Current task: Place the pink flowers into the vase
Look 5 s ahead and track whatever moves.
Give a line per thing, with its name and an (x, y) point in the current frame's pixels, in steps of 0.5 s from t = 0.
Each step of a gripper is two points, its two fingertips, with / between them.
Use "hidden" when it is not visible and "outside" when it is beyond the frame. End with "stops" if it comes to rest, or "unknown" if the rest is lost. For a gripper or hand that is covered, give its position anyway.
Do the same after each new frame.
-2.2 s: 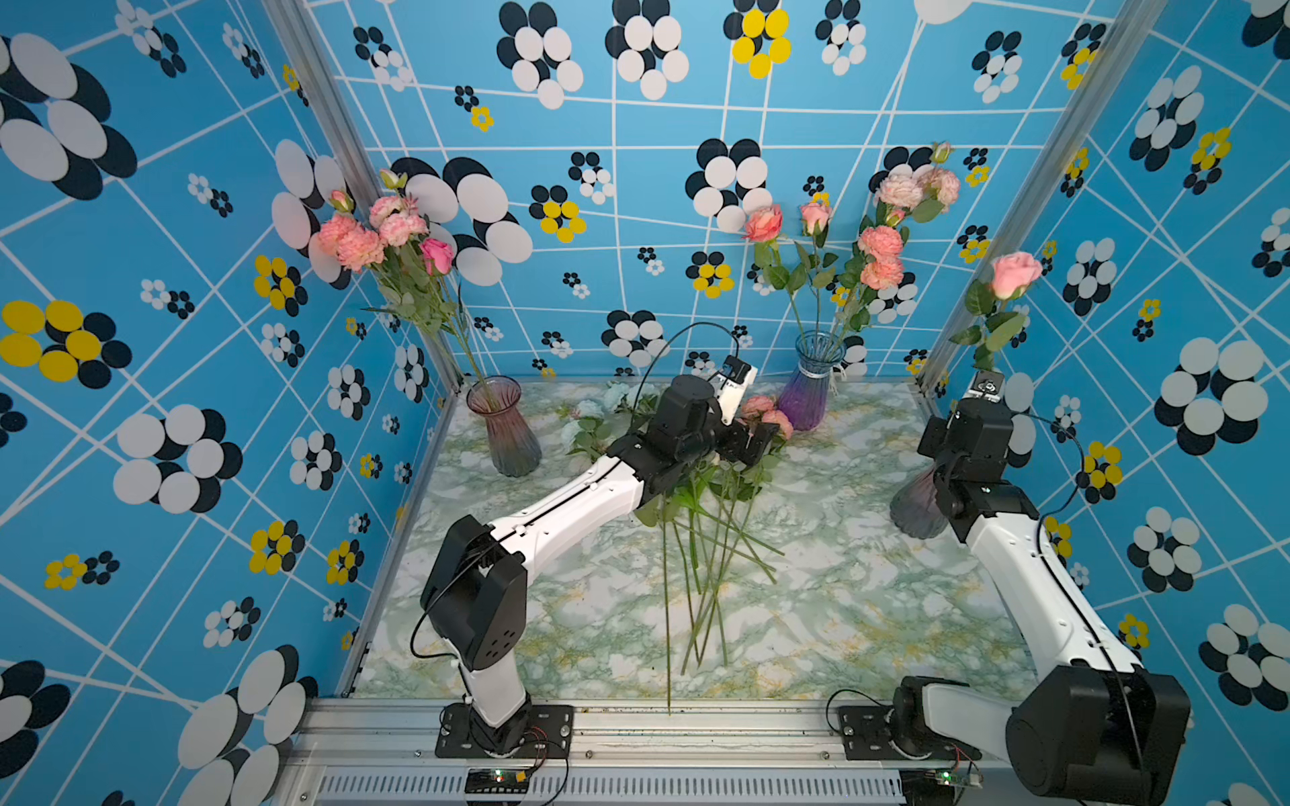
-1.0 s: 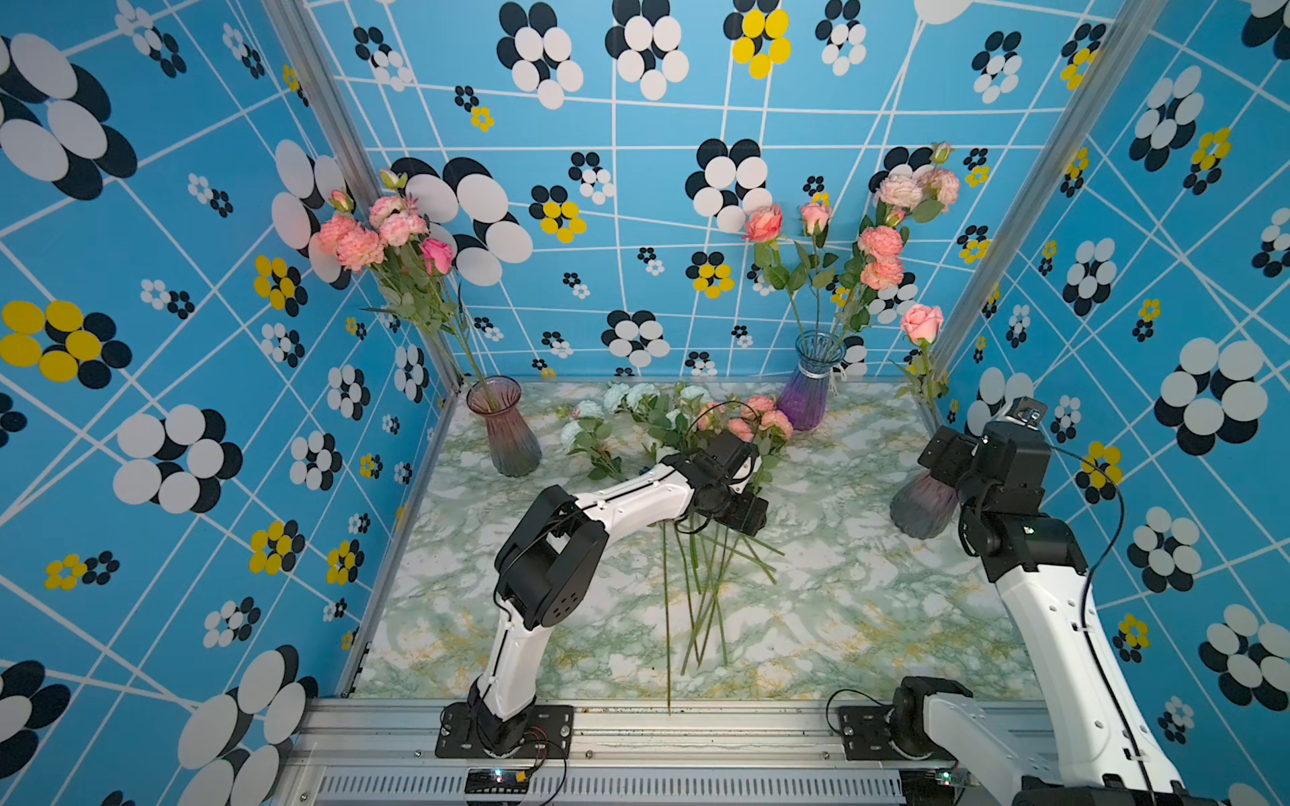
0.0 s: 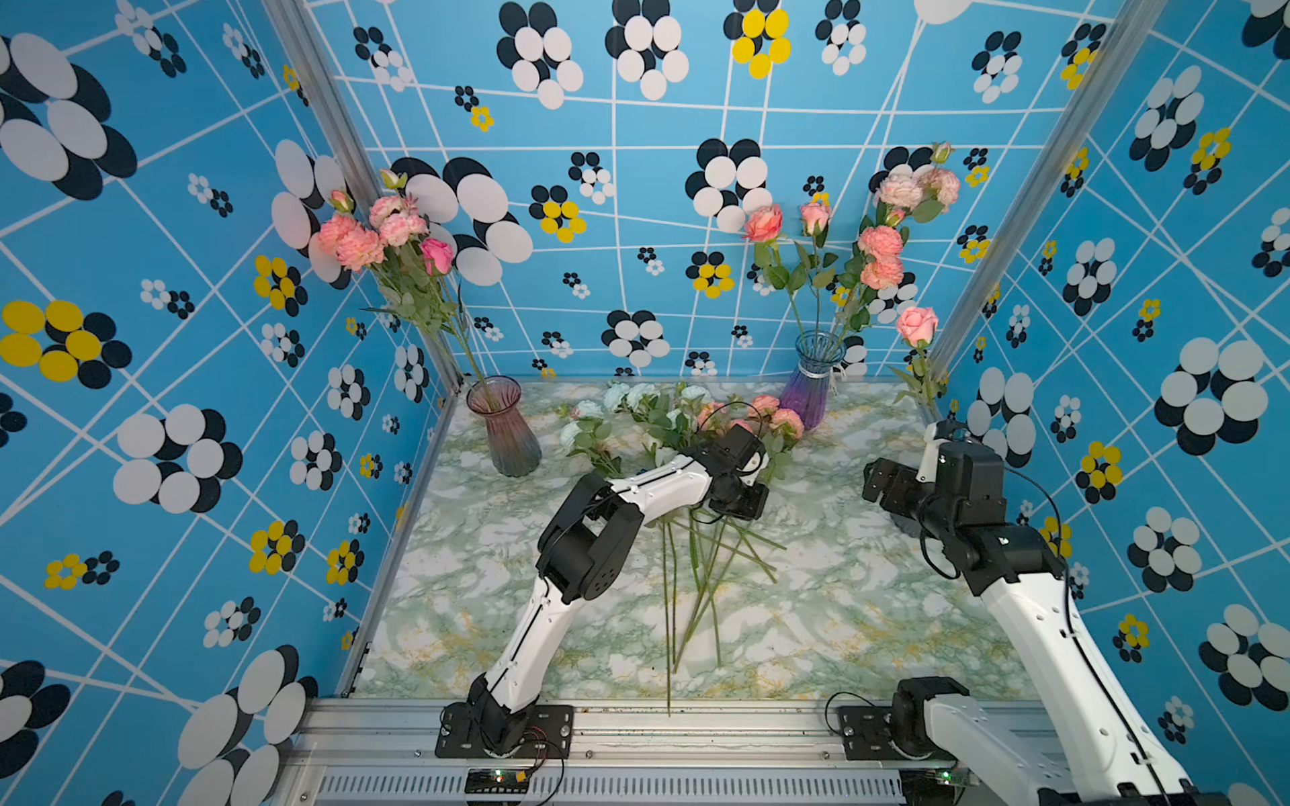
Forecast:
pink two-bloom flower stem: (740, 504) (760, 443) (772, 418) (789, 388) (855, 293) (1085, 208) (1016, 267) (1003, 280) (1024, 273) (1025, 314) (998, 347)
robot's left gripper: (759, 514)/(761, 514) (770, 447)/(771, 447) (779, 465)/(781, 465) (778, 456)/(791, 459) (758, 461)/(796, 473) (754, 466)/(793, 480) (751, 470)/(790, 485) (747, 468)/(785, 482) (744, 471)/(783, 484) (731, 491)/(771, 499) (710, 508)/(750, 511)
robot's right gripper: (867, 468)/(920, 486) (796, 457)/(838, 466) (776, 434)/(806, 441) (781, 417)/(783, 417) (840, 341)/(842, 341) (1070, 272)/(1075, 272) (1002, 323)/(1006, 323) (1030, 296)/(1034, 297) (1029, 305)/(1032, 305) (1004, 369)/(1008, 370) (1007, 385)/(1021, 390)

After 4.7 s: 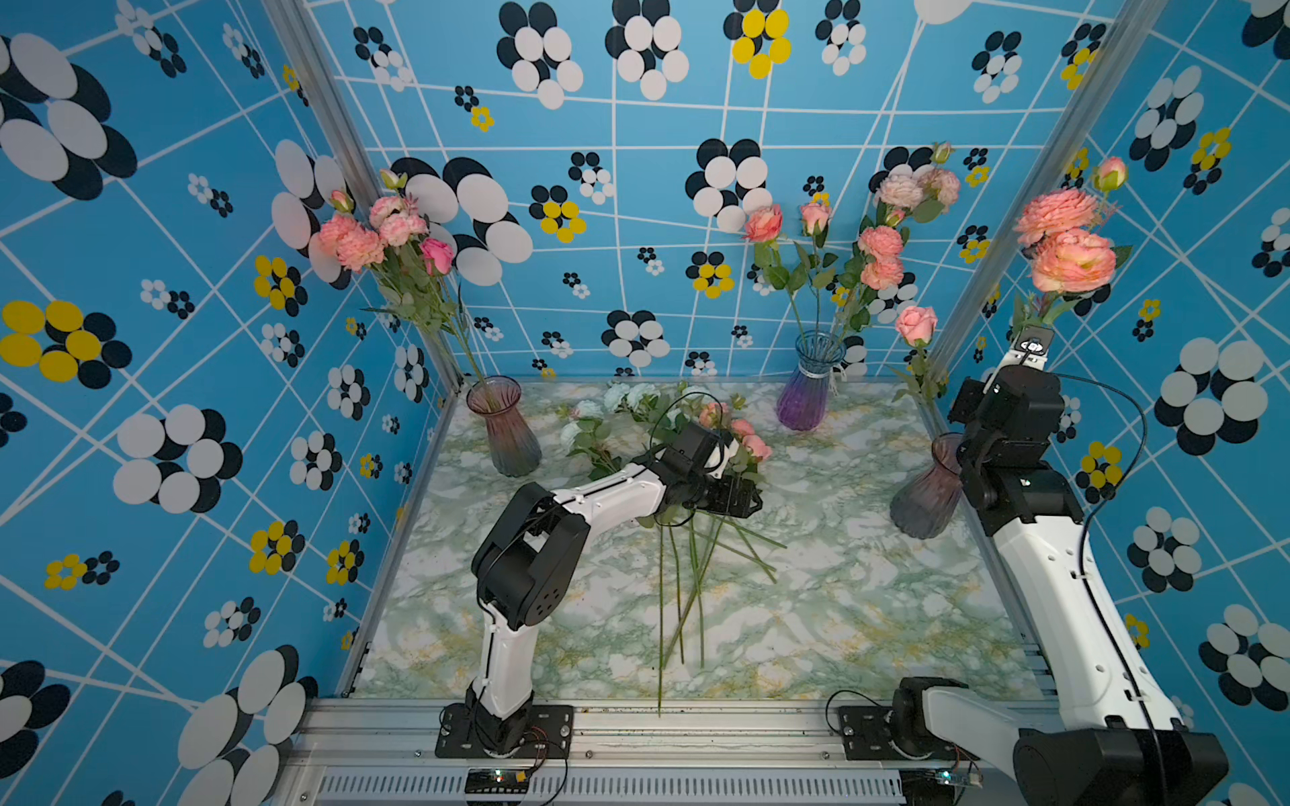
pink two-bloom flower stem: (1024, 334) (980, 345) (953, 343) (952, 343) (942, 343) stops
pink multi-bloom flower stem with bud: (716, 502) (716, 502) (716, 502) (716, 502) (722, 502) (722, 484) (731, 461) (742, 444) (761, 404) (794, 332) (967, 238)
robot's left gripper: (720, 500)/(761, 506) (710, 506)/(751, 508) (711, 508)/(743, 508) (721, 510)/(734, 510) (726, 509)/(730, 509) (729, 492)/(731, 492) (745, 438)/(747, 438) (762, 445)/(764, 446) (762, 440)/(765, 440) (741, 447)/(776, 454) (736, 451)/(773, 459)
robot's right gripper: (1007, 375)/(1015, 377) (999, 388)/(1027, 398) (977, 405)/(1045, 434) (930, 441)/(992, 466) (878, 450)/(935, 467) (818, 459)/(869, 467) (773, 431)/(815, 441) (757, 417)/(786, 426) (757, 415)/(766, 418) (787, 360)/(791, 360) (952, 303)/(958, 302)

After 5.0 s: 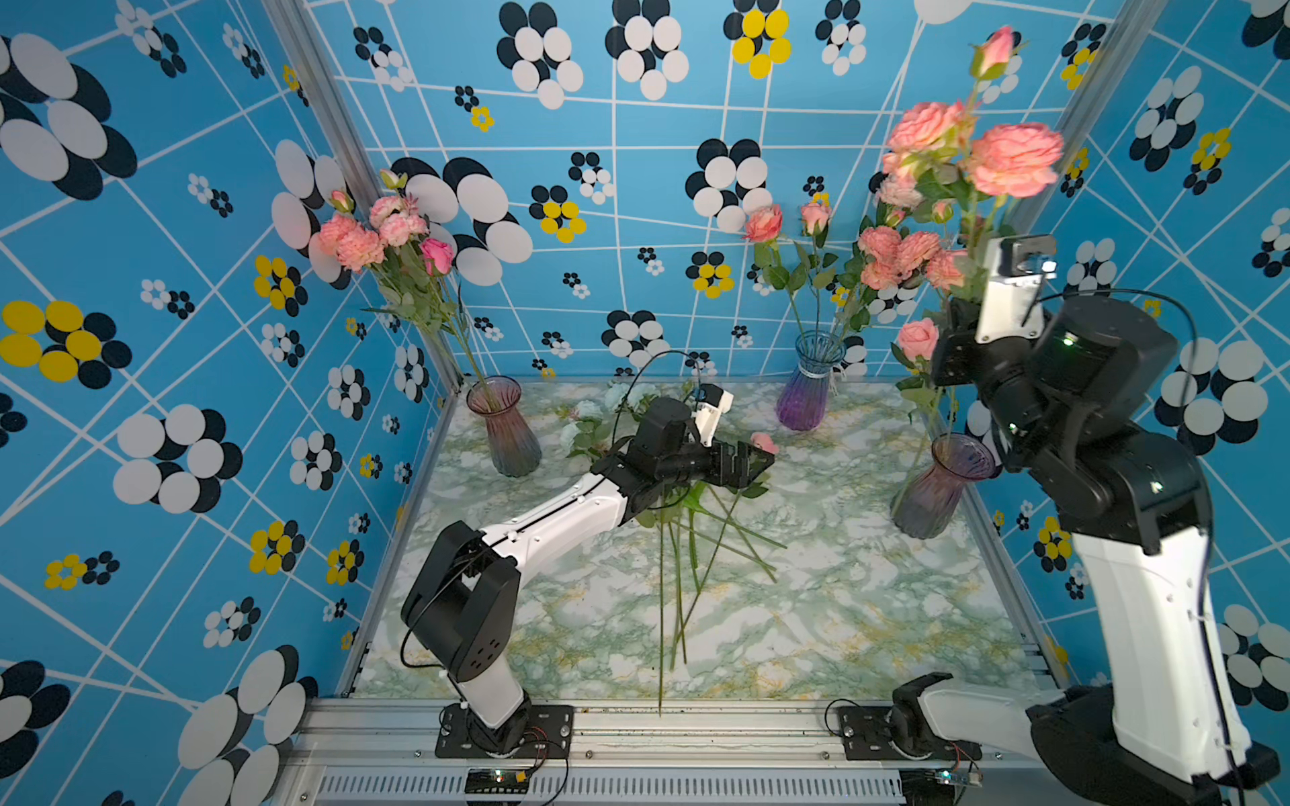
pink multi-bloom flower stem with bud: (967, 238) (1094, 226) (1034, 278) (996, 343) (975, 351) (947, 351) stops
single pink rose: (728, 524) (728, 524) (728, 524) (728, 524) (728, 524) (728, 524) (728, 524) (730, 522) (737, 518) (743, 514) (754, 474)
robot's left gripper: (736, 451)/(773, 459) (738, 456)/(774, 464) (738, 458)/(774, 467) (739, 469)/(774, 476) (720, 497)/(760, 498) (711, 514)/(752, 515) (718, 525)/(744, 525) (733, 520)/(737, 520) (737, 522)/(739, 522) (742, 514)/(743, 514) (756, 469)/(757, 469)
robot's right gripper: (952, 303)/(958, 302) (1091, 264)/(1100, 265) (1033, 309)/(1039, 309) (992, 376)/(998, 377) (980, 385)/(1000, 390) (981, 393)/(1024, 408) (938, 423)/(1000, 449) (888, 441)/(943, 462) (857, 446)/(910, 461) (834, 453)/(885, 465) (781, 447)/(816, 458)

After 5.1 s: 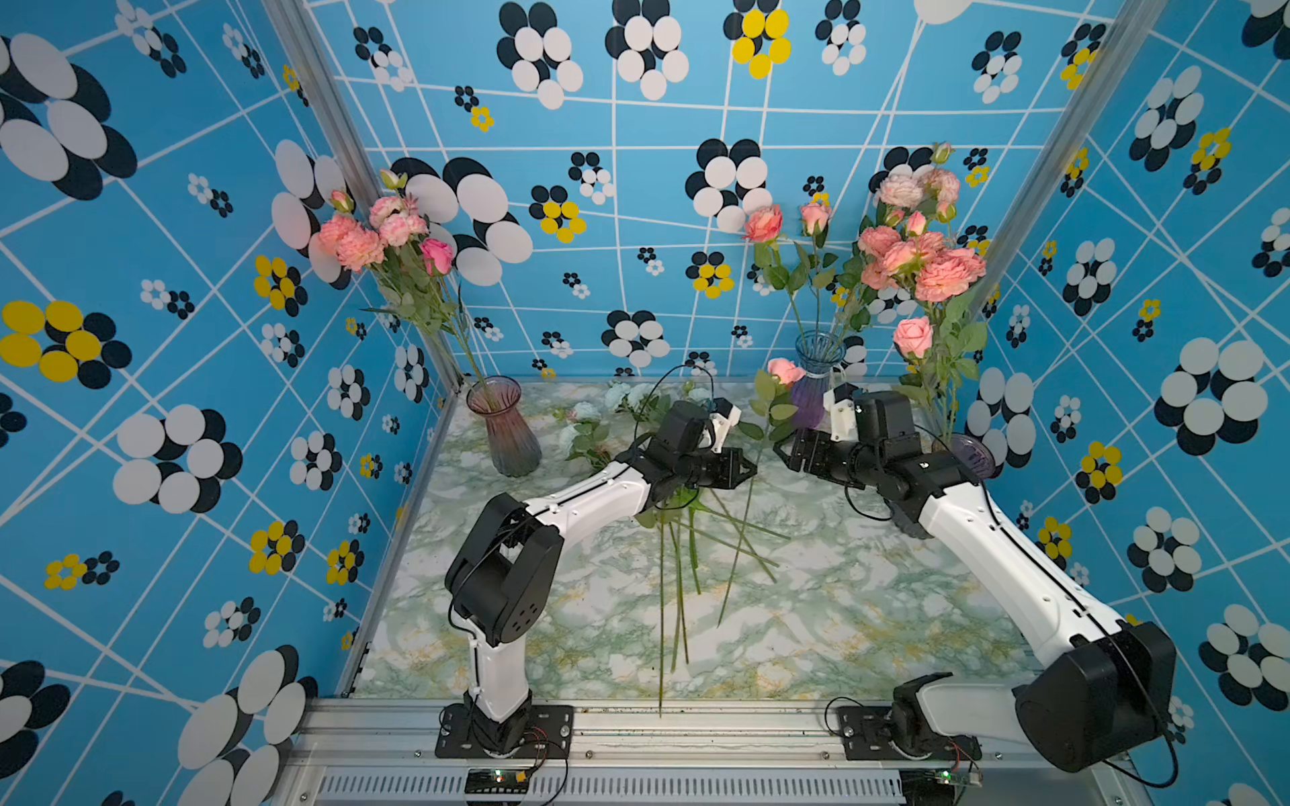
single pink rose: (756, 467) (762, 455) (776, 436) (830, 388) (996, 307) (1036, 302) (996, 360) (982, 377) (964, 385) stops
robot's left gripper: (756, 471)/(757, 471) (762, 464)/(763, 464) (763, 464)/(772, 465) (728, 483)/(766, 491) (726, 482)/(763, 492) (723, 480)/(761, 491) (718, 475)/(755, 485) (695, 458)/(733, 466) (526, 434)/(584, 442) (481, 514)/(535, 503) (481, 509)/(532, 496)
robot's right gripper: (776, 447)/(809, 458) (760, 447)/(783, 455) (760, 438)/(762, 438) (797, 385)/(798, 385) (1014, 302)/(1017, 302) (1028, 300)/(1031, 300) (983, 371)/(985, 371) (973, 370)/(1018, 382) (921, 425)/(979, 451) (865, 490)/(920, 505) (846, 496)/(899, 502)

